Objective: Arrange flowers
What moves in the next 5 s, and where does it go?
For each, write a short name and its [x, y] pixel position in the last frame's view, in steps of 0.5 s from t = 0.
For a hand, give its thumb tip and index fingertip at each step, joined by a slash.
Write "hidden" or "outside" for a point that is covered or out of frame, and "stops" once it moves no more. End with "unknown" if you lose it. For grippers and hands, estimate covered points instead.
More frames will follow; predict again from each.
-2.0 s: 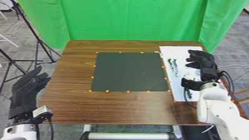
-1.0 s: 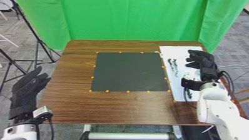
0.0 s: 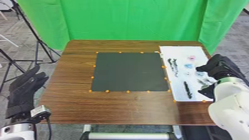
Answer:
right hand: [206, 75]/[196, 69] [198, 84]/[187, 79] [192, 89]/[183, 86] [187, 94]/[180, 90] [187, 95]/[181, 91] [187, 95]/[182, 91] [187, 94]/[182, 90] stops

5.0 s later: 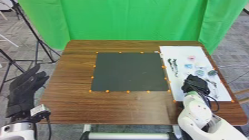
right hand: [187, 93]/[183, 89] [185, 92]/[181, 88] [184, 86]/[179, 82] [187, 85]/[181, 82] [183, 92]/[178, 89] [183, 92]/[178, 89] [183, 91]/[179, 88] [183, 90]/[179, 87] [182, 90]/[179, 87] [183, 85]/[179, 82] [184, 85]/[180, 81]

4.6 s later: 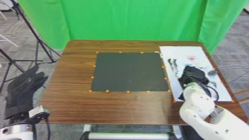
right hand: [183, 84]/[179, 80] [184, 85]/[180, 81] [184, 87]/[180, 83] [184, 90]/[179, 88] [182, 89]/[177, 86] [182, 88]/[178, 84] [182, 87]/[179, 84] [180, 85]/[178, 83] [177, 78]/[175, 75] [163, 69]/[161, 66] [140, 73]/[137, 70]

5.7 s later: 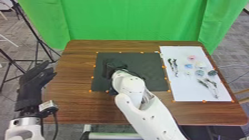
left hand: [43, 74]/[48, 62] [47, 73]/[52, 60] [51, 71]/[56, 58] [53, 70]/[58, 57] [47, 74]/[52, 60] [35, 85]/[42, 72] [34, 86]/[41, 74] [33, 87]/[40, 75] [33, 88]/[40, 75] [34, 87]/[41, 74] [35, 86]/[41, 73]
right hand: [107, 78]/[104, 75] [107, 79]/[104, 76] [107, 81]/[104, 78] [108, 82]/[104, 79] [110, 81]/[102, 76] [118, 75]/[105, 70] [126, 78]/[115, 73] [154, 73]/[144, 68] [184, 69]/[174, 63] [196, 75]/[187, 71] [206, 82]/[199, 78]

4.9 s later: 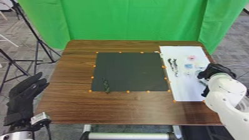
forked green sprig: [208, 87] [209, 87] [210, 87] [211, 87] [212, 88] [213, 88] [214, 84] [189, 77] [163, 70] [140, 66] [127, 72]
left hand: [35, 86]/[41, 73] [35, 86]/[41, 73] [35, 86]/[42, 73] [36, 84]/[43, 72] [36, 84]/[43, 72] [36, 84]/[43, 72] [36, 84]/[43, 72] [36, 83]/[43, 71] [36, 83]/[43, 70] [37, 82]/[44, 69] [41, 79]/[47, 67]
right hand: [205, 80]/[198, 77] [207, 83]/[201, 80] [208, 84]/[203, 80] [208, 86]/[203, 83] [209, 87]/[205, 84] [211, 87]/[208, 84] [210, 82]/[207, 79] [186, 76]/[182, 73] [161, 69]/[158, 67] [139, 66]/[136, 63] [126, 72]/[123, 70]

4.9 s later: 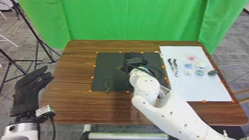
forked green sprig: [127, 72] [124, 75] [123, 79] [122, 82] stops
left hand: [40, 79]/[47, 67] [44, 77]/[50, 65] [45, 77]/[51, 65] [46, 77]/[52, 65] [45, 78]/[51, 65] [41, 80]/[47, 68] [40, 81]/[47, 69] [42, 81]/[48, 68] stops
right hand: [127, 72]/[124, 69] [123, 75]/[119, 73] [122, 78]/[119, 75] [122, 81]/[118, 78] [122, 77]/[113, 72] [129, 67]/[116, 62] [157, 61]/[147, 56] [167, 63]/[159, 59] [173, 66]/[167, 62] [174, 68]/[169, 65] [174, 70]/[170, 67]

